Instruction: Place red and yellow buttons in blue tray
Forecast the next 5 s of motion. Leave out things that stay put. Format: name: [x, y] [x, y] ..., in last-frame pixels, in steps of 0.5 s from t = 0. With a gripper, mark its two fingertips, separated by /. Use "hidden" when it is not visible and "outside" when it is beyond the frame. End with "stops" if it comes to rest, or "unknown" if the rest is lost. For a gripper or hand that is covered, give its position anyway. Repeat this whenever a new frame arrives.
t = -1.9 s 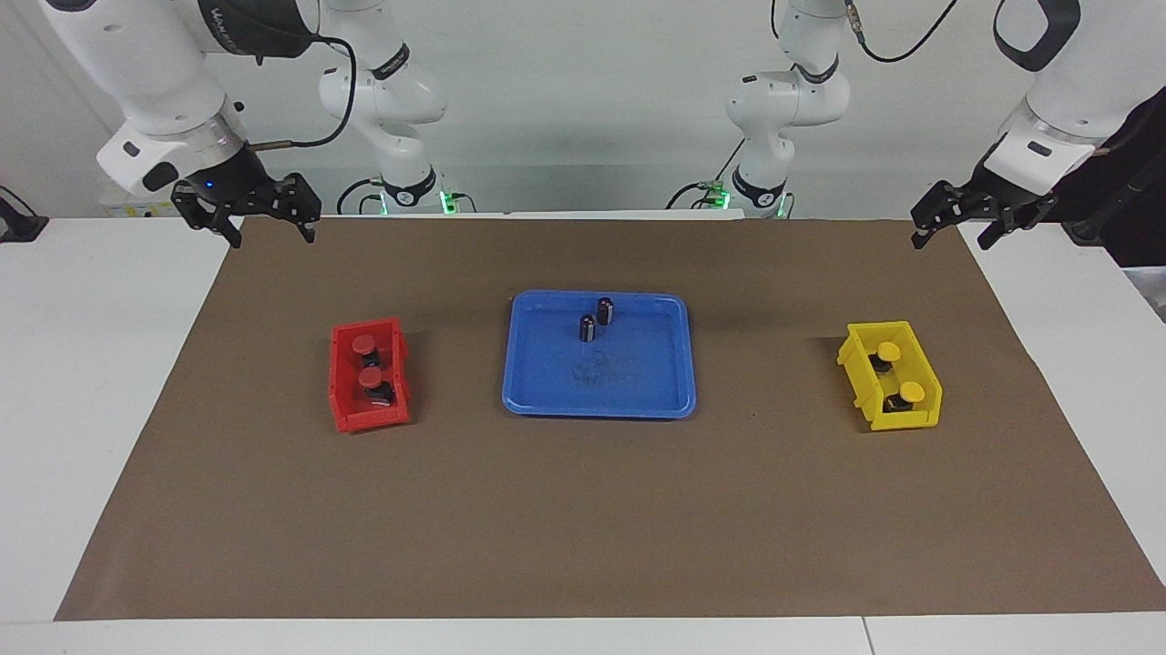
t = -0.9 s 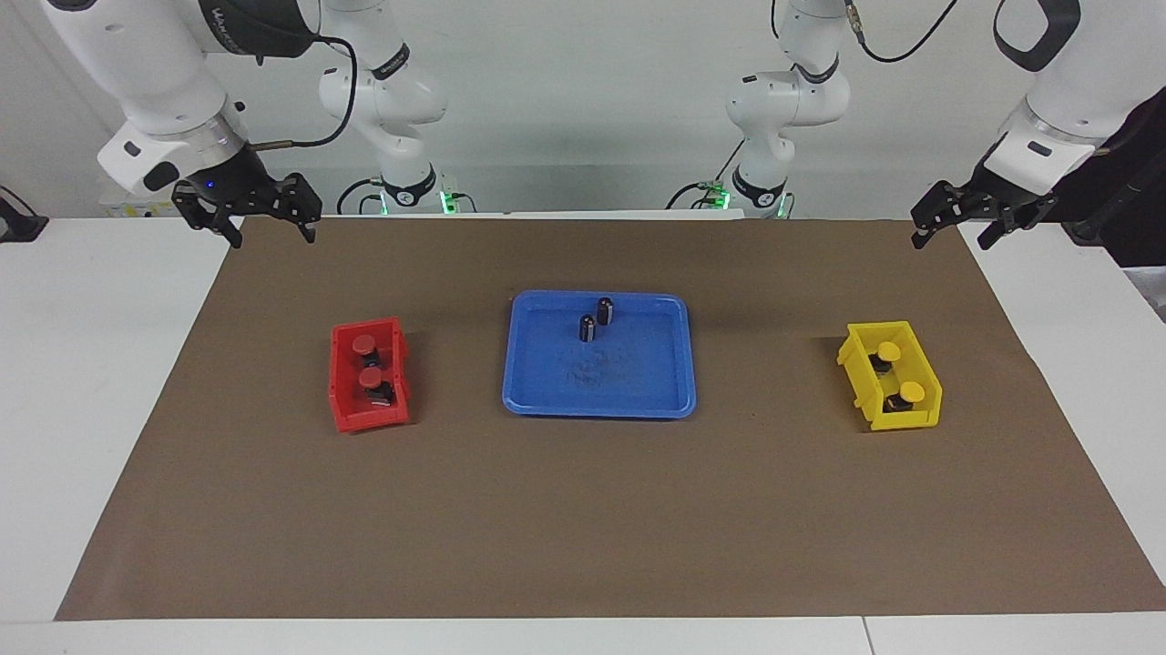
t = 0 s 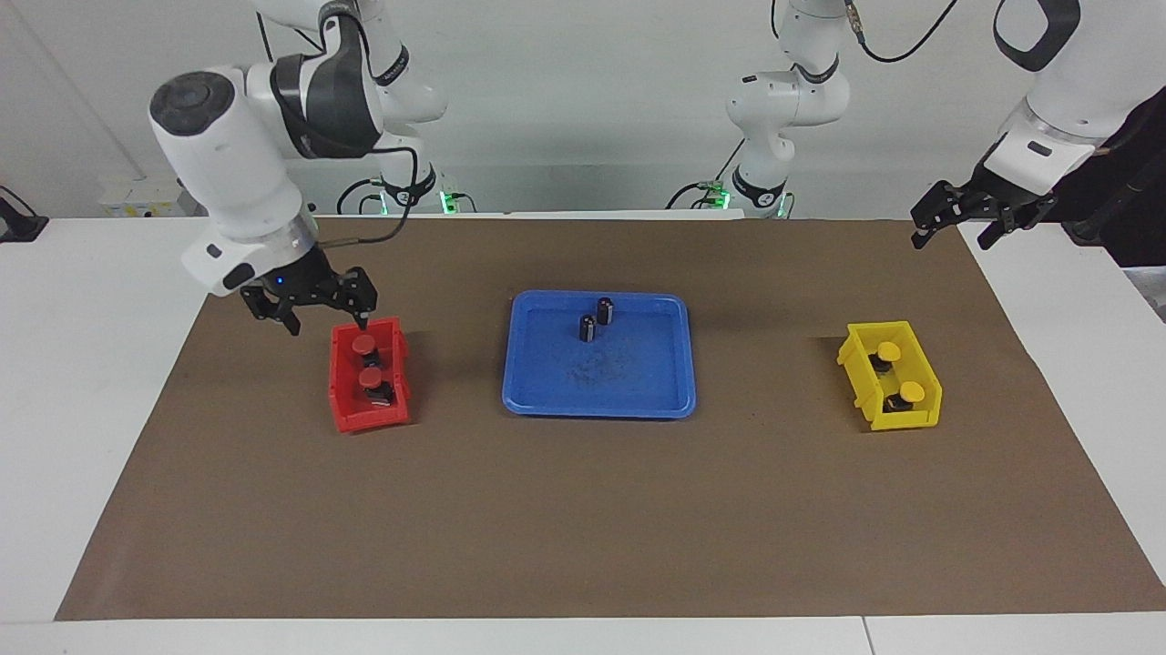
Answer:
red push button: [375, 386] [375, 386] [375, 386] [375, 386] [372, 375] [370, 361] [538, 367] [583, 379] stops
robot's left gripper: [921, 244]/[982, 244] [925, 245]/[985, 244] [937, 265]/[996, 262] [931, 281]/[987, 278] [934, 305]/[985, 302] [941, 310]/[986, 307] [931, 348]/[967, 346] [917, 382]/[951, 381] [904, 396]/[938, 395] [895, 399]/[929, 398] [910, 397]/[933, 396]
robot's right gripper: [295, 323]/[360, 319] [340, 386]/[383, 383] [351, 388]/[389, 385] [350, 388]/[386, 385] [357, 389]/[382, 387] [352, 367]/[377, 364] [520, 368]/[544, 369] [573, 385]/[595, 387] [548, 375]/[596, 382] [386, 346]/[445, 349] [339, 359]/[386, 352]

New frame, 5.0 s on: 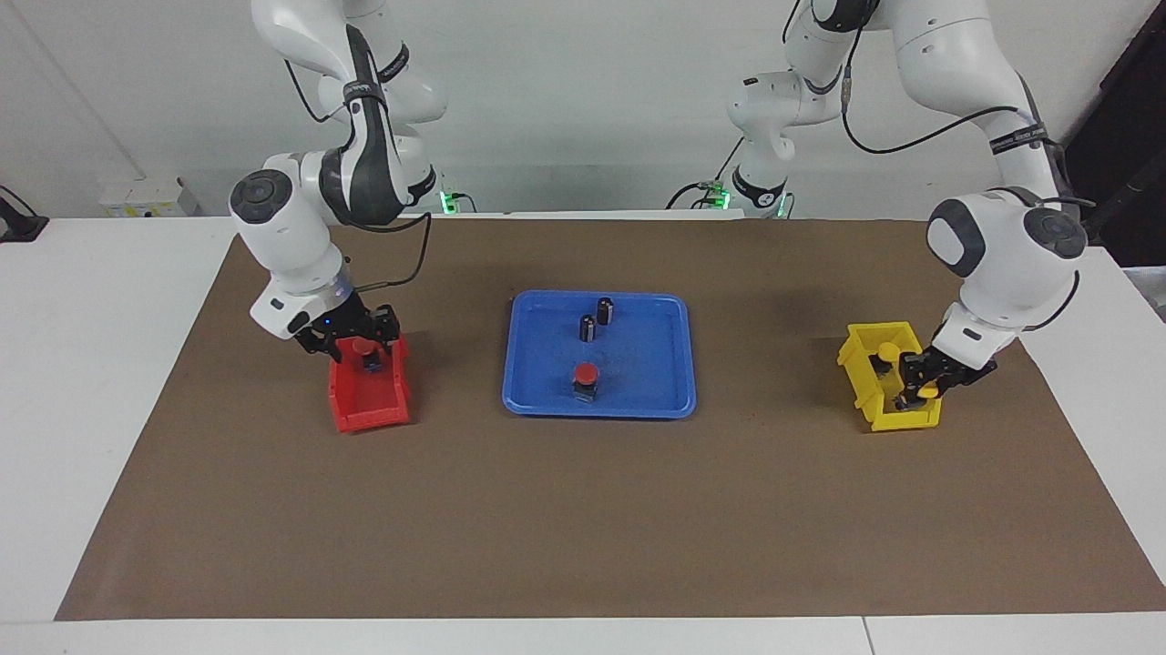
red push button: [368, 353] [368, 353] [368, 353] [370, 351] [377, 349] [459, 354] [542, 367] stops
yellow push button: [915, 395] [871, 364] [708, 382] [650, 379] [641, 382] stops
yellow push button: [884, 358] hidden [884, 358] [884, 358] [884, 358] [884, 358] [884, 358] [884, 358] [884, 358] [893, 356] [822, 363]
robot's left gripper: [914, 395]/[938, 394] [853, 363]/[878, 360] [694, 384]/[718, 384] [630, 383]/[653, 383] [623, 386]/[657, 385] [732, 328]/[784, 321] [924, 335]/[972, 330] [898, 365]/[937, 362] [877, 361]/[912, 359] [890, 359]/[911, 358] [816, 361]/[840, 357]
robot's right gripper: [341, 360]/[387, 352] [352, 357]/[389, 351] [351, 359]/[383, 352] [357, 352]/[381, 347] [347, 349]/[370, 344] [452, 353]/[476, 353] [534, 366]/[556, 367] [516, 367]/[557, 369] [376, 317]/[434, 328] [229, 251]/[294, 257] [200, 250]/[267, 254]

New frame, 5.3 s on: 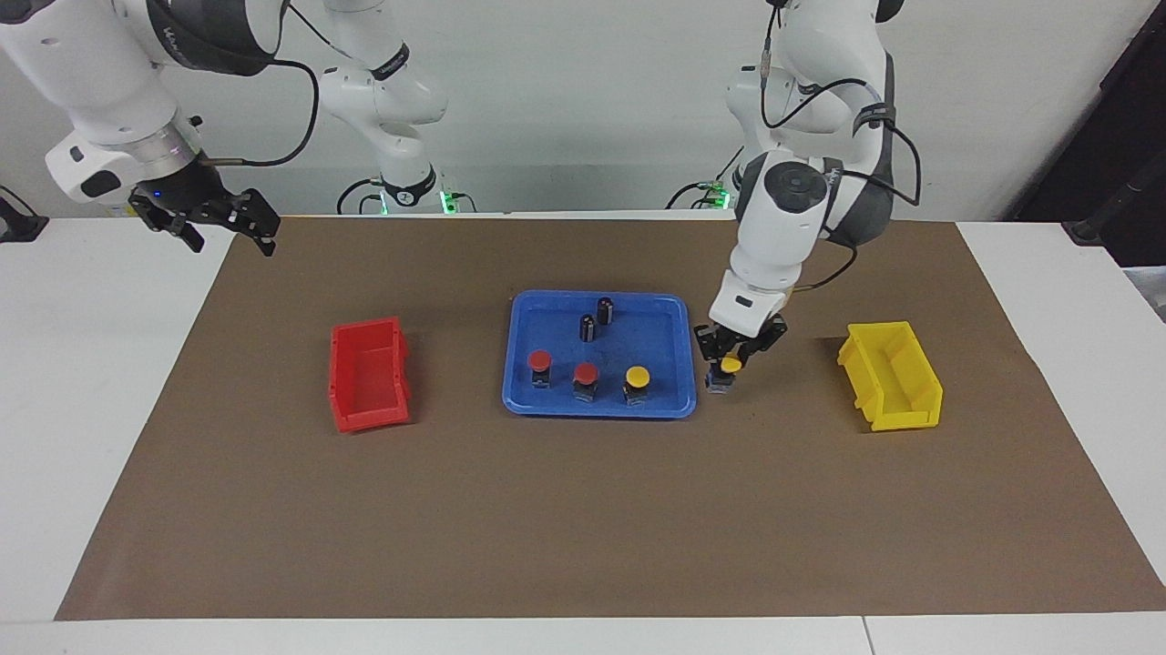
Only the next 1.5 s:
yellow push button: [723, 373] [677, 370] stops
robot's left gripper: [713, 370]/[735, 366] [666, 365]/[687, 363] [667, 369]/[689, 366] [676, 357]/[725, 348]

